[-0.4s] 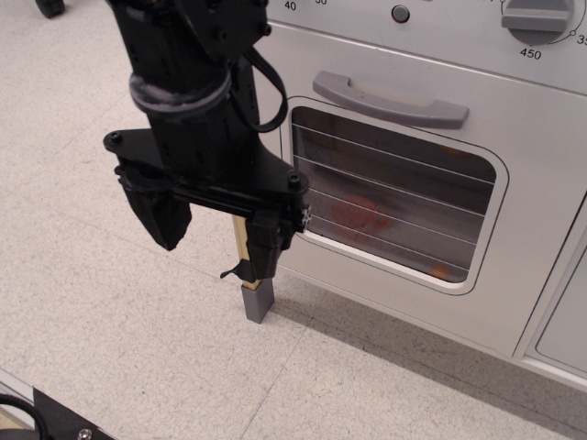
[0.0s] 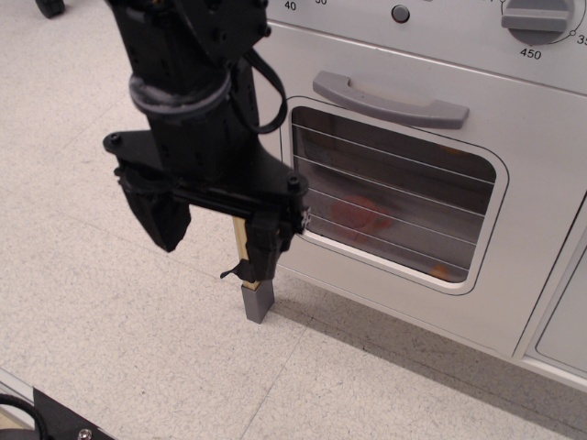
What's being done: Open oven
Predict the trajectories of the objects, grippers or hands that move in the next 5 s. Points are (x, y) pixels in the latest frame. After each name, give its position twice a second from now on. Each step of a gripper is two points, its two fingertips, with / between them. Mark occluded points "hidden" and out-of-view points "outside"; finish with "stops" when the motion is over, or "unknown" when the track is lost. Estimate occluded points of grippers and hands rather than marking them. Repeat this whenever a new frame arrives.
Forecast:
white oven door with window and gray handle: (393, 186) (393, 186) (393, 186) (393, 186) (393, 186) (393, 189) (385, 209) (376, 218) (385, 207) (389, 203) (389, 203)
black robot gripper: (170, 251)/(261, 280) (240, 218)/(317, 213) (310, 185)/(373, 146) (346, 168)/(395, 116) (359, 163)/(394, 112) (361, 166)/(391, 111) (324, 185)/(363, 128) (307, 185)/(353, 130) (333, 139)/(387, 84) (386, 123)/(429, 72) (404, 141)/(440, 93)

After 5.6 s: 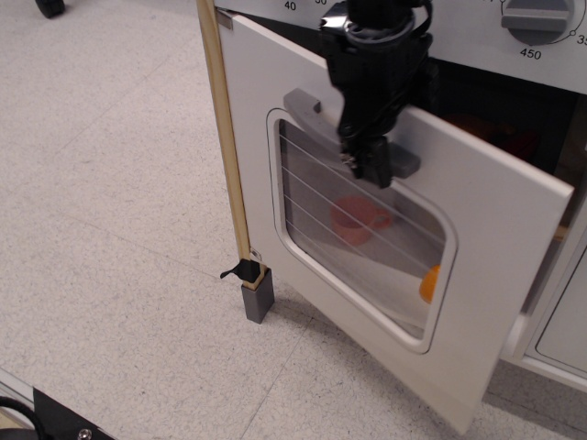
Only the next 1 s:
white oven door with window and gray handle: (375, 219) (333, 250) (260, 261)
black robot gripper: (382, 186)/(425, 128) (291, 213)/(363, 159) (194, 225)/(276, 193)

